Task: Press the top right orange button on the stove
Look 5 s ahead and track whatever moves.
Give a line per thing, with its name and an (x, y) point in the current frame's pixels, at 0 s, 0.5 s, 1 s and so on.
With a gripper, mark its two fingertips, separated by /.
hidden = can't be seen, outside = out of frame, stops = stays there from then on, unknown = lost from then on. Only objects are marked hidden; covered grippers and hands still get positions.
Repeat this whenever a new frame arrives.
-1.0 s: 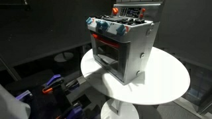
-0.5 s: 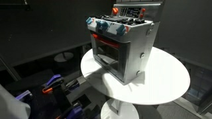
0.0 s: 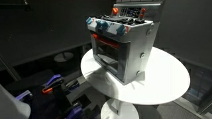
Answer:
black robot gripper: outside outside outside (141, 5)/(157, 0) (141, 6)/(157, 2) (141, 9)/(157, 6) (141, 10)/(157, 9) (142, 10)/(157, 9) (140, 10)/(156, 9) (132, 7)/(148, 7) outside

